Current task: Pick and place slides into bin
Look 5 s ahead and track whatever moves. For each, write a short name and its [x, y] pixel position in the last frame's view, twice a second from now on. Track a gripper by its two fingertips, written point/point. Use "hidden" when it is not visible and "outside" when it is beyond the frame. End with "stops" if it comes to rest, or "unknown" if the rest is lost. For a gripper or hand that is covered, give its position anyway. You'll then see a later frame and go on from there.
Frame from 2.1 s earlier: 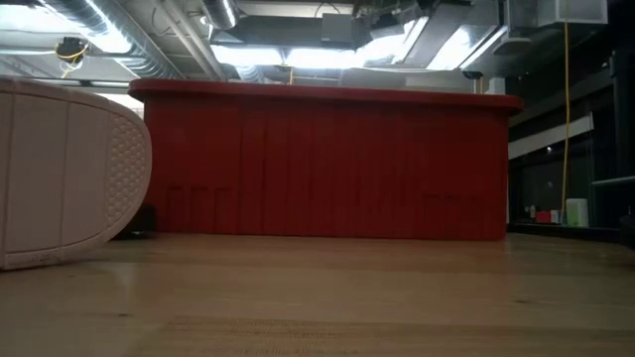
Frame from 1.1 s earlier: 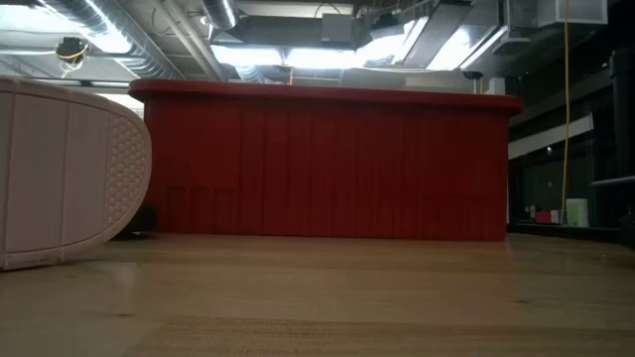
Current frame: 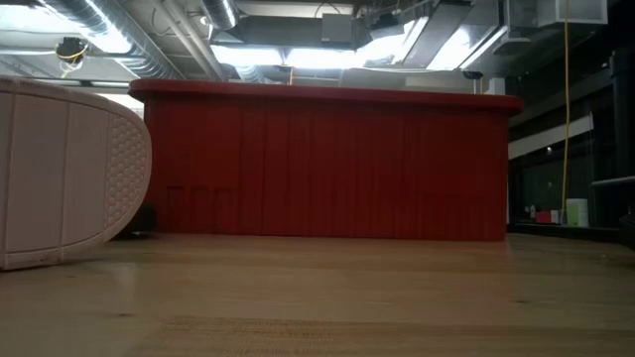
pink slide sandal: [65, 171] [69, 170] [71, 169] [75, 167] [85, 160] [104, 136] [136, 62] [205, 24] [255, 15] [264, 15] [269, 15]
robot's left gripper: outside outside outside outside outside [10, 122]/[9, 122] [110, 26]/[110, 26] outside outside outside outside

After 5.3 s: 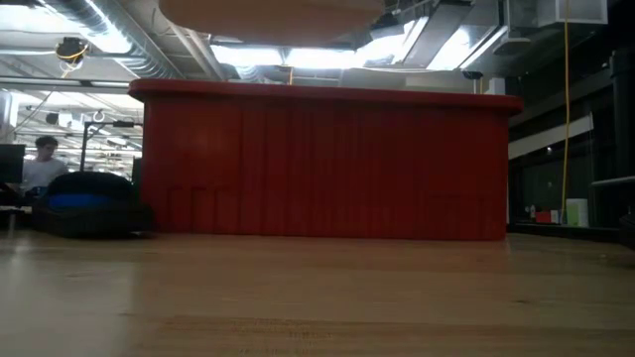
pink slide sandal: [272, 15] [286, 22] [297, 24] [316, 10] [316, 4] [321, 4] [331, 3] [347, 4] [355, 13] [364, 22] [367, 29]
robot's right gripper: outside outside outside outside outside outside outside outside outside [369, 8]/[370, 8] [369, 20]/[370, 20]

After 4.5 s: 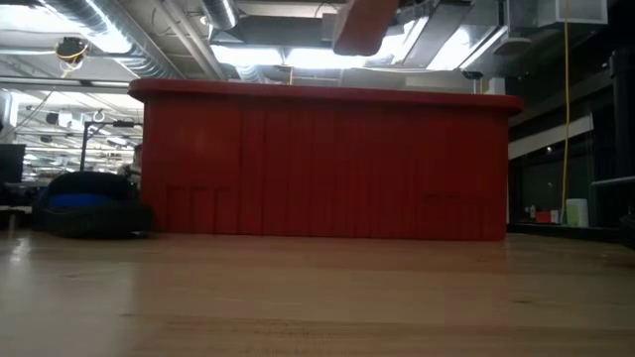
pink slide sandal: [364, 22] [367, 29] [366, 50] [365, 71] [368, 87] hidden hidden hidden hidden hidden hidden
robot's left gripper: outside outside [279, 8]/[279, 8] [267, 32]/[267, 32] [262, 39]/[262, 39] [255, 43]/[255, 43] [256, 37]/[256, 37] stops
robot's right gripper: [369, 8]/[370, 8] [369, 20]/[370, 20] [367, 43]/[367, 43] [366, 68]/[367, 67] [368, 85]/[369, 85] [368, 94]/[368, 94] [363, 140]/[363, 140] [362, 156]/[362, 156] [362, 168]/[362, 168] stops

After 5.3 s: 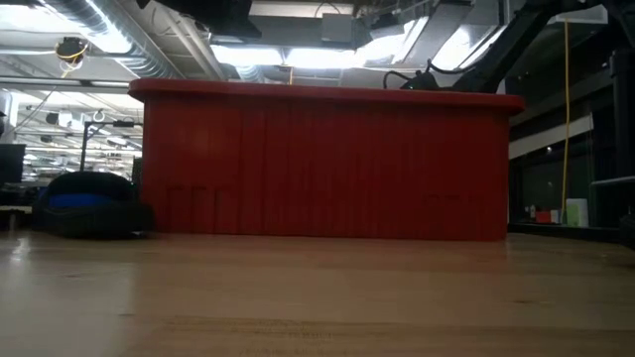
robot's left gripper: [259, 35]/[259, 35] [259, 35]/[259, 35] [259, 35]/[259, 35] [259, 36]/[259, 36] [259, 44]/[259, 44] [261, 16]/[261, 16] outside outside [247, 16]/[247, 16] [249, 19]/[249, 19] [244, 6]/[244, 6]
robot's right gripper: [364, 170]/[366, 168] [363, 170]/[366, 167] [362, 169]/[365, 165] [347, 142]/[351, 139] [334, 109]/[335, 108] [339, 76]/[339, 76] [380, 25]/[380, 25] [456, 33]/[456, 33] [595, 26]/[595, 26] outside outside

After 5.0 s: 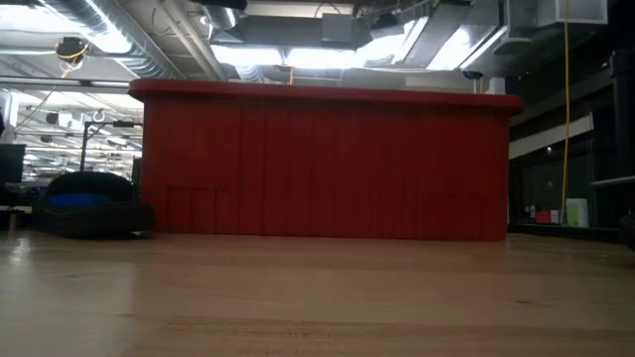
black slide sandal: [629, 230] [629, 230] [629, 230] [629, 230] [629, 230] [629, 230] [621, 222] [600, 201] [578, 178] [555, 153] [532, 128]
robot's left gripper: [244, 6]/[244, 6] [242, 0]/[242, 0] outside outside outside outside outside outside outside outside outside
robot's right gripper: outside outside outside outside outside outside outside outside outside [568, 105]/[569, 105] [507, 104]/[508, 103]

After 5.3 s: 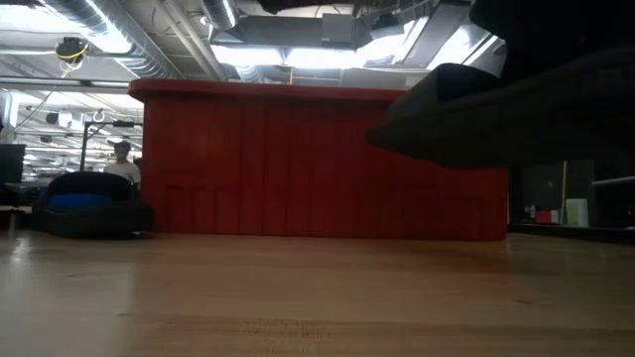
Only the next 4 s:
black slide sandal: [518, 113] [508, 108] [498, 103] [479, 104] [460, 104] [442, 105] [440, 92] [431, 91] [425, 97]
robot's left gripper: outside [386, 4]/outside [410, 24]/[429, 22] [403, 52]/[421, 61] [393, 64]/[407, 76] [392, 70]/[402, 80] [398, 67]/[400, 69] [393, 67]/[394, 67] [392, 68]/[392, 68]
robot's right gripper: [495, 106]/[496, 105] [480, 105]/[481, 105] [466, 99]/[467, 99] [461, 98]/[462, 98] [457, 99]/[459, 99] [456, 99]/[458, 99] [456, 99]/[457, 99] [448, 99]/[454, 98] [425, 56]/[443, 60]

